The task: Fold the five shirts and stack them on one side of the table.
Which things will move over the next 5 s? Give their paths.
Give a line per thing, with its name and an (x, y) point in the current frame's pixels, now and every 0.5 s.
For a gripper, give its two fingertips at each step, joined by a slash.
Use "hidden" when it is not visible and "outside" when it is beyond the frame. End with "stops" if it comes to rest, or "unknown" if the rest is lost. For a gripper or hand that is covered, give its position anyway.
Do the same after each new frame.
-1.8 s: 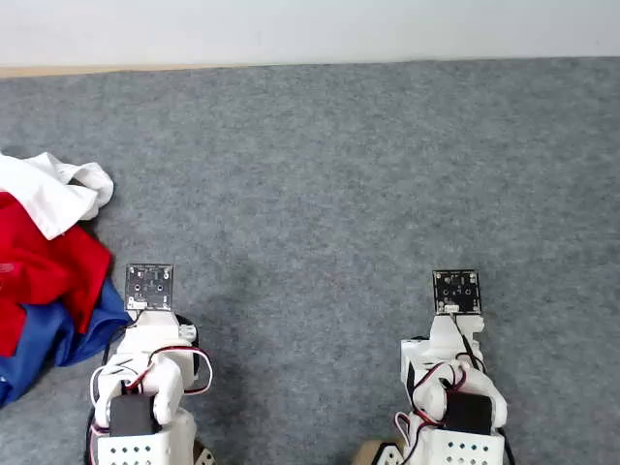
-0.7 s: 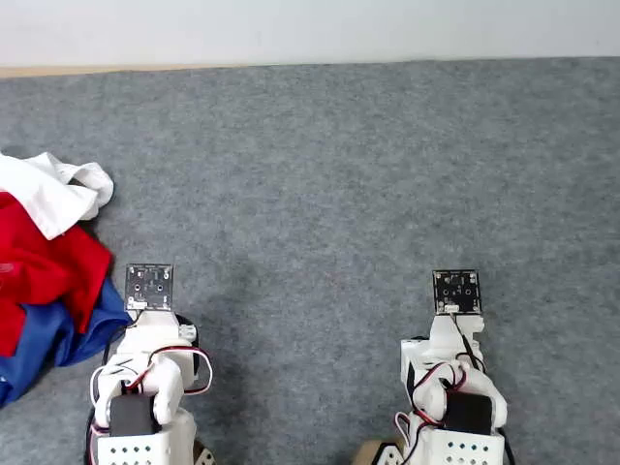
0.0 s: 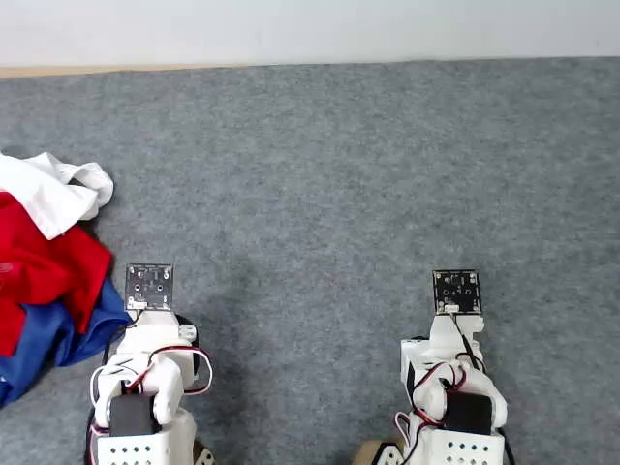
red t-shirt: (41, 267) (41, 267) (41, 267) (41, 267) (41, 267) (41, 267) (41, 267) (41, 267) (44, 266) (51, 263) (58, 260)
left gripper: (170, 320)/(181, 318) (170, 320)/(181, 318) (155, 301)/(189, 296) (134, 284)/(183, 278) (113, 275)/(163, 274) (94, 267)/(143, 273) (83, 270)/(127, 285) (50, 262)/(93, 279) (38, 253)/(74, 269) (55, 241)/(77, 251) (73, 229)/(80, 232)

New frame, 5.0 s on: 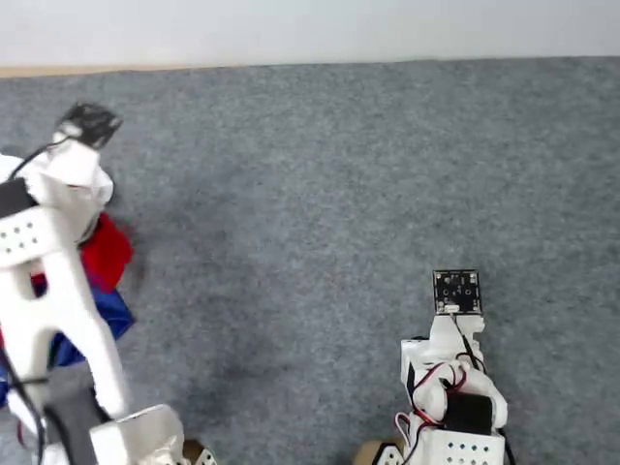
red t-shirt: (58, 260) (138, 221) (245, 199) (345, 205) (274, 234) (262, 245) (251, 247) stops
left gripper: (73, 229)/(80, 232) (154, 151)/(163, 156) (248, 110)/(257, 116) (311, 129)/(320, 136) (200, 182)/(209, 188) (152, 238)/(160, 243) (131, 251)/(141, 256) (124, 240)/(151, 250) (114, 221)/(169, 237) (101, 243)/(157, 262) (94, 258)/(147, 279)
right gripper: (432, 339)/(421, 338) (432, 339)/(421, 338) (432, 339)/(421, 338) (433, 332)/(422, 331) (437, 297)/(427, 297) (424, 281)/(414, 284) (414, 272)/(405, 276) (395, 272)/(386, 278) (364, 283)/(356, 290) (326, 288)/(318, 296) (303, 294)/(295, 301)

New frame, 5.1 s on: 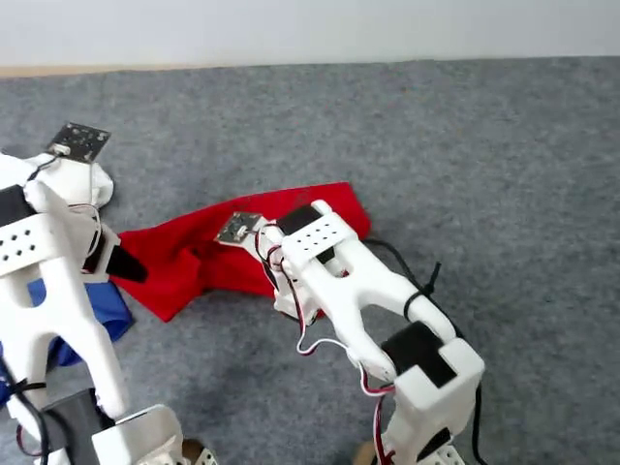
left gripper: (93, 259)/(146, 279) (93, 258)/(146, 278) (93, 258)/(146, 277) (98, 257)/(152, 276) (117, 257)/(170, 280) (138, 273)/(190, 304) (142, 293)/(195, 328) (139, 297)/(192, 332) (138, 295)/(189, 329) (137, 295)/(186, 330) (138, 295)/(179, 325)
right gripper: (301, 295)/(294, 303) (305, 288)/(297, 295) (309, 280)/(301, 287) (314, 266)/(306, 273) (328, 238)/(320, 245) stops

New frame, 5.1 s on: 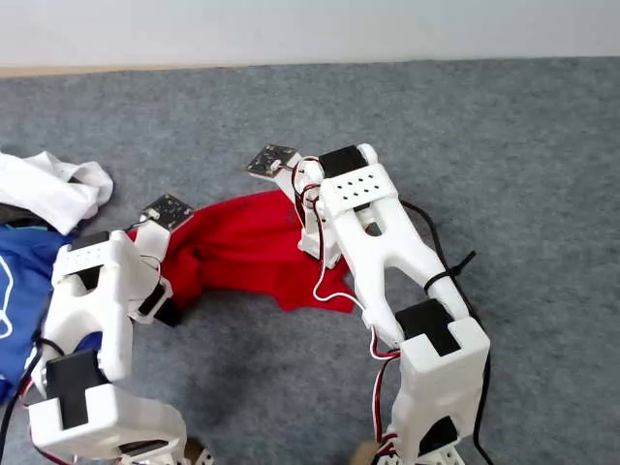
red t-shirt: (248, 246) (249, 238) (261, 234) (273, 226) (277, 231) (279, 238) (283, 253) (283, 273) (293, 267) (316, 247) (317, 239)
left gripper: (139, 295)/(177, 324) (142, 274)/(152, 282) (135, 238)/(144, 245) (133, 205)/(142, 212) (88, 184)/(97, 189) (33, 166)/(39, 168) (0, 190)/(3, 190) (0, 221)/(2, 221) (40, 161)/(47, 161) (117, 117)/(128, 119) (157, 98)/(167, 101)
right gripper: (329, 238)/(322, 245) (331, 242)/(325, 248) (357, 211)/(350, 217) (417, 185)/(409, 190) (487, 174)/(477, 176) (558, 166)/(546, 165) (608, 184)/(599, 183) (615, 221)/(608, 220) (580, 209)/(568, 208) (522, 182)/(511, 183) (495, 161)/(484, 164)

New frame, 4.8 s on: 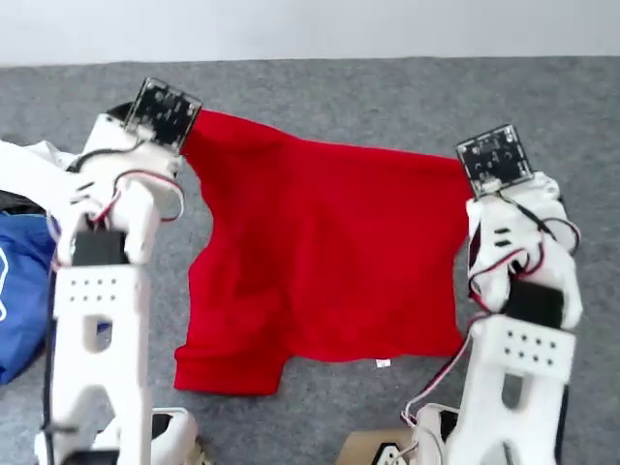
red t-shirt: (317, 247) (317, 227) (317, 198) (318, 195) (320, 192) (316, 228) (315, 241) (316, 249) (317, 255) stops
left gripper: (143, 114)/(154, 117) (176, 73)/(187, 77) (186, 29)/(197, 33) (192, 39)/(202, 43) (198, 49)/(207, 53) (200, 128)/(209, 134) (195, 184)/(203, 190) (191, 256)/(199, 262) (184, 301)/(191, 307) (182, 324)/(190, 330) (183, 335)/(206, 354)
right gripper: (497, 176)/(486, 178) (491, 139)/(481, 141) (492, 105)/(482, 108) (488, 101)/(479, 104) (484, 97)/(475, 101) (471, 158)/(462, 163) (465, 196)/(457, 202) (472, 215)/(465, 221) (474, 250)/(467, 256) (469, 264)/(462, 270) (472, 262)/(464, 279)

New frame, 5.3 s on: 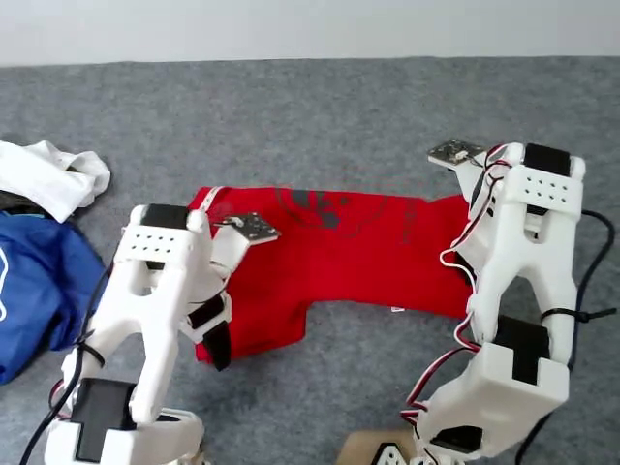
left gripper: (184, 339)/(223, 369) (179, 300)/(203, 315) (147, 281)/(157, 285) (128, 283)/(137, 286) (128, 283)/(136, 286) (127, 283)/(136, 286) (76, 299)/(84, 303) (24, 315)/(33, 320) outside outside outside
right gripper: (475, 257)/(467, 286) (477, 232)/(464, 253) (477, 208)/(454, 224) (479, 201)/(454, 213) (482, 202)/(463, 209) (485, 203)/(473, 204) (428, 211)/(417, 214) (372, 218)/(361, 224) (333, 245)/(324, 252) (306, 284)/(300, 293) (279, 324)/(275, 333)

